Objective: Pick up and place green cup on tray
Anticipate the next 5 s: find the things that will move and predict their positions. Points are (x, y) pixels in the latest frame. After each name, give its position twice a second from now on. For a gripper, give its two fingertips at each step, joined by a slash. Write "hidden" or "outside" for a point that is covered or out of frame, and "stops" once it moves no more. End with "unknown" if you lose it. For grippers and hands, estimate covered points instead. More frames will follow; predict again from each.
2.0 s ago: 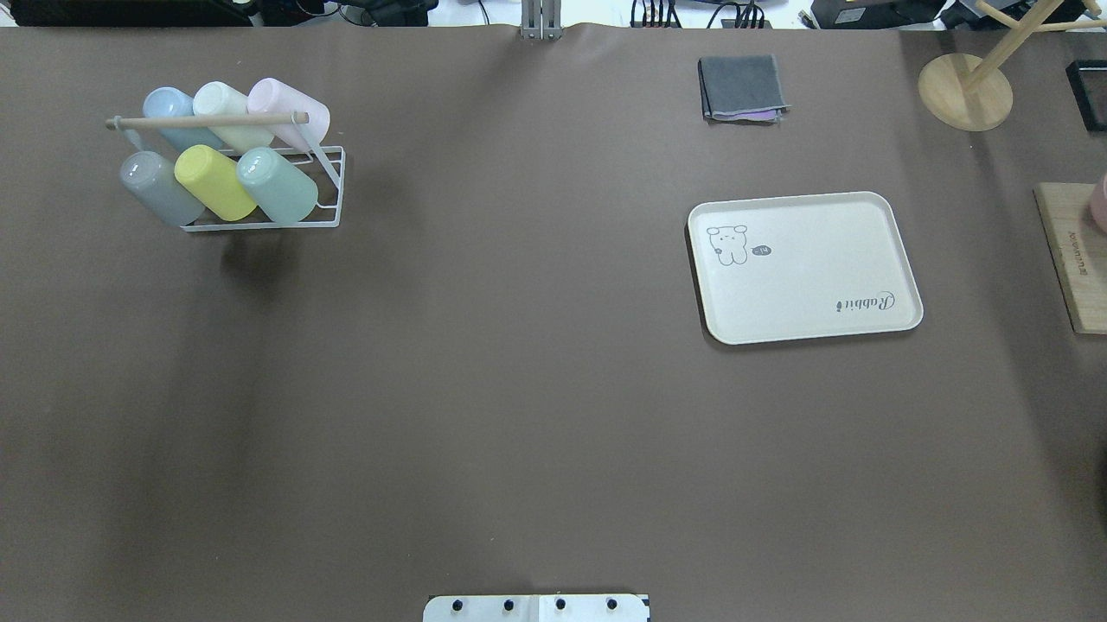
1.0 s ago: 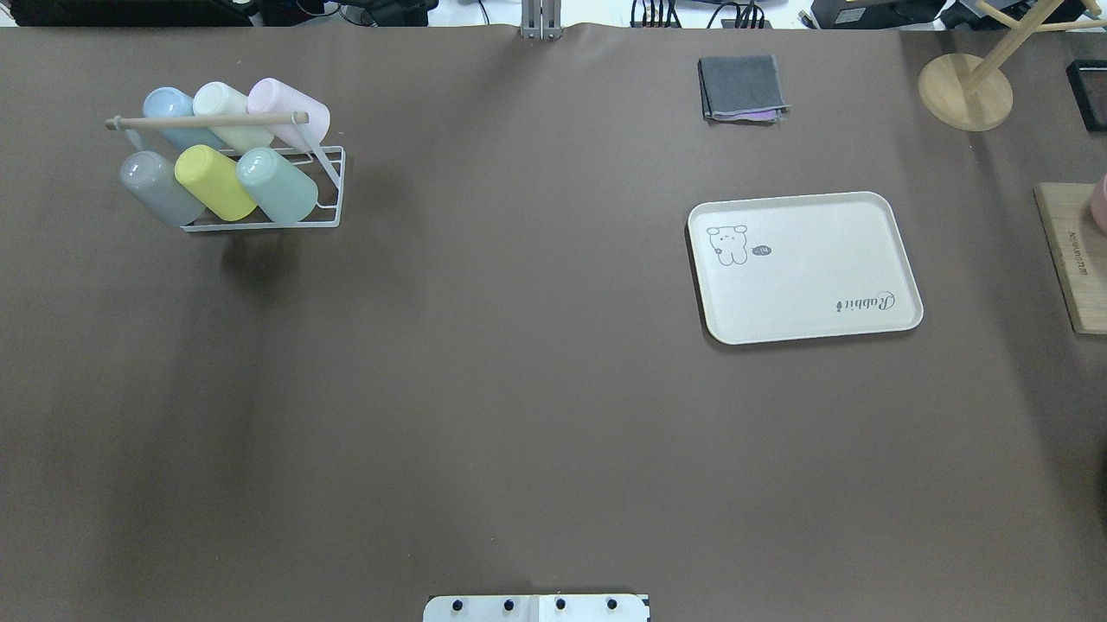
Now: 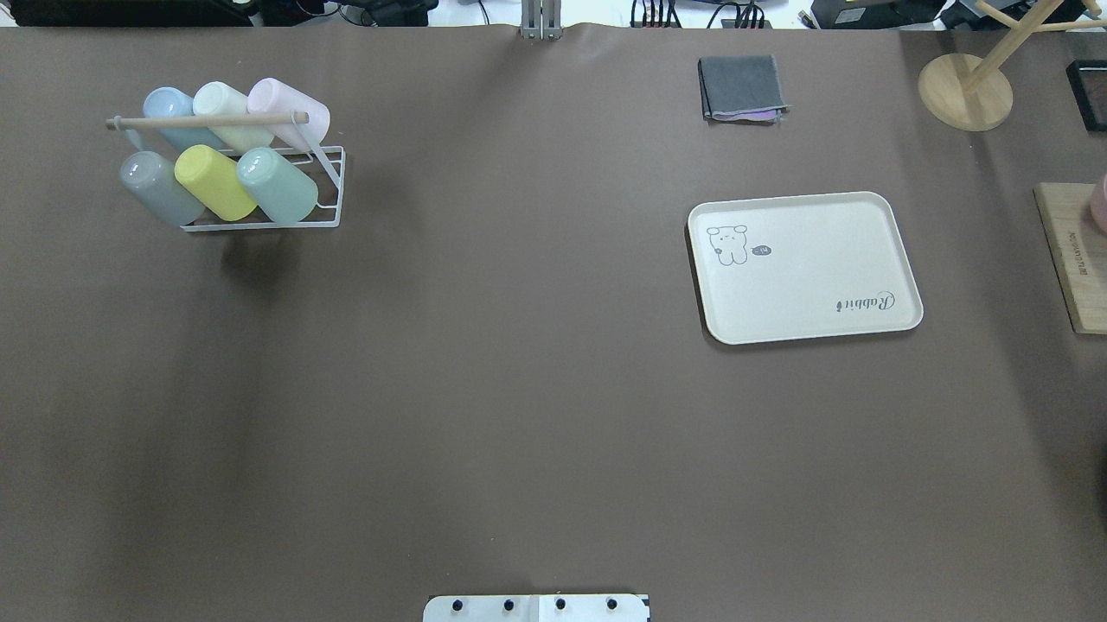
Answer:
robot's left gripper: outside outside outside outside (46, 182)/(124, 178) (125, 213)/(199, 221) (187, 207)/(252, 247) (238, 200)/(263, 277) (284, 197)/(273, 274) (292, 184)/(258, 249) (300, 192)/(249, 241)
robot's right gripper: outside outside outside (1002, 230)/(1062, 231) (907, 221)/(957, 222) (891, 235)/(930, 235) (889, 245)/(922, 244) (887, 248)/(916, 248) (884, 248)/(908, 247) stops

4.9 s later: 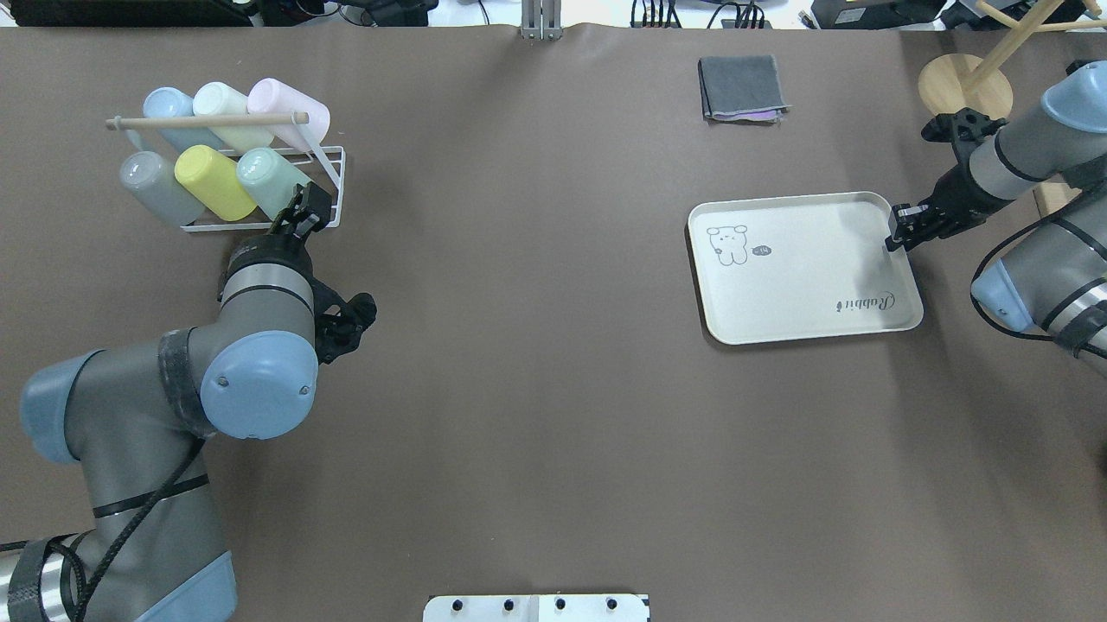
green cup: (277, 185) (277, 185) (277, 185) (277, 185) (276, 185) (275, 185) (272, 185) (269, 184) (267, 179) (256, 169) (242, 151)
white rabbit-print tray: (804, 268) (800, 267) (790, 265) (721, 248) (651, 239) (574, 264) (514, 288) (510, 308) (515, 320) (522, 322) (524, 325)
robot's left gripper: (301, 192)/(252, 242) (288, 202)/(231, 241) (293, 212)/(233, 246) (310, 206)/(249, 237) (317, 194)/(257, 224) (307, 187)/(247, 217) (298, 179)/(238, 209) (296, 174)/(236, 203) (304, 170)/(246, 197) (288, 160)/(243, 181) (269, 135)/(222, 155)
robot's right gripper: (885, 247)/(903, 247) (892, 247)/(895, 247) (886, 242)/(889, 241) (850, 217)/(852, 217) (750, 226)/(753, 227) (651, 252)/(654, 253) (624, 270)/(627, 271) (616, 290)/(619, 290) (621, 300)/(624, 300) (628, 303)/(631, 303) (633, 305)/(638, 305)

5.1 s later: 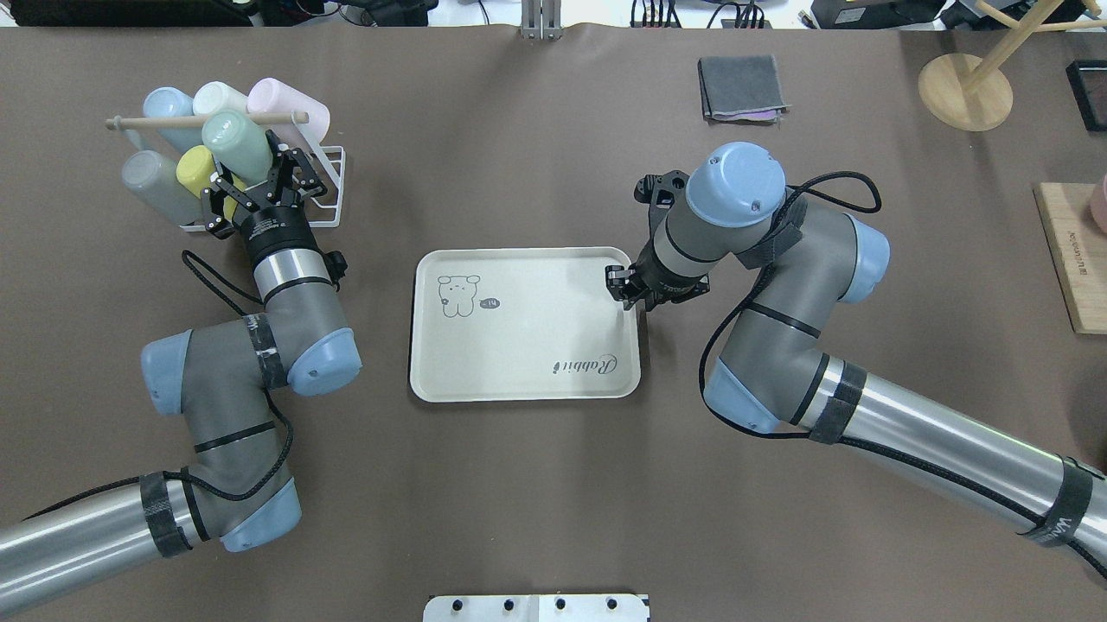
green cup: (240, 149) (229, 139) (254, 129) (282, 119) (385, 176) (484, 221) (518, 260) (530, 285) (545, 297) (551, 303) (550, 304)
robot's left gripper: (269, 134)/(222, 154) (262, 127)/(213, 147) (240, 102)/(189, 125) (305, 107)/(271, 139) (392, 148)/(393, 195) (476, 198)/(496, 244) (511, 243)/(531, 288) (527, 267)/(545, 310) (541, 280)/(560, 321) (546, 291)/(564, 331) (544, 291)/(562, 331)
robot's right gripper: (632, 305)/(642, 305) (622, 290)/(681, 293) (727, 230)/(787, 230) (919, 192)/(986, 181) outside outside outside stops

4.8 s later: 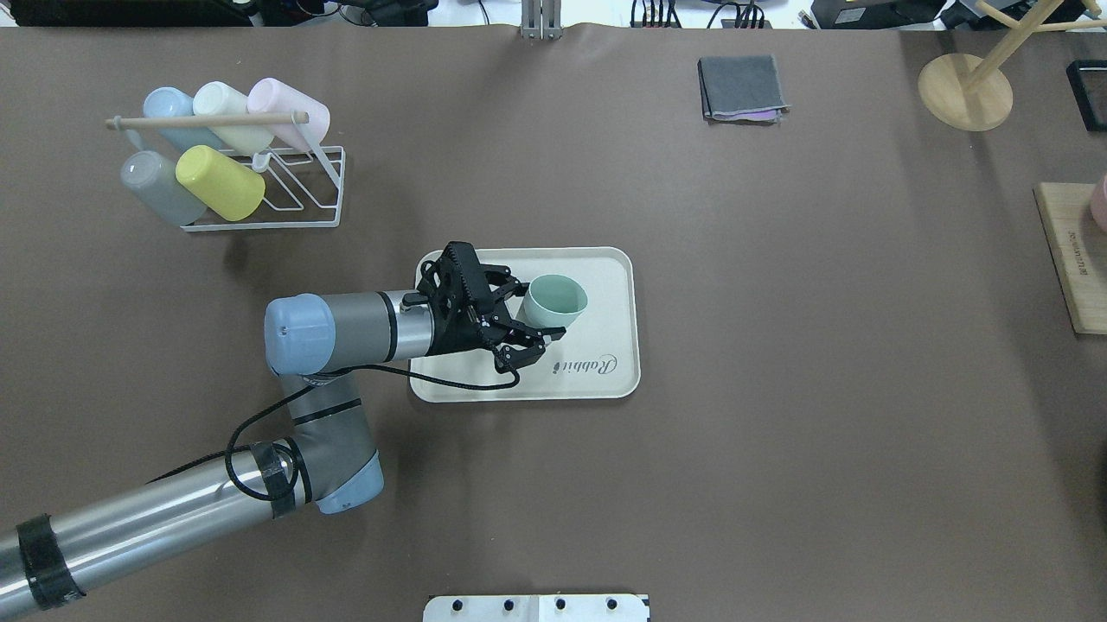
robot's left gripper: (546, 291)/(563, 331) (542, 291)/(559, 332) (540, 290)/(558, 333) (539, 286)/(559, 335) (536, 279)/(559, 336) (549, 261)/(576, 319) (596, 175)/(634, 233) (580, 97)/(629, 154) (410, 19)/(468, 68) (188, 11)/(253, 42) outside/(8, 85)

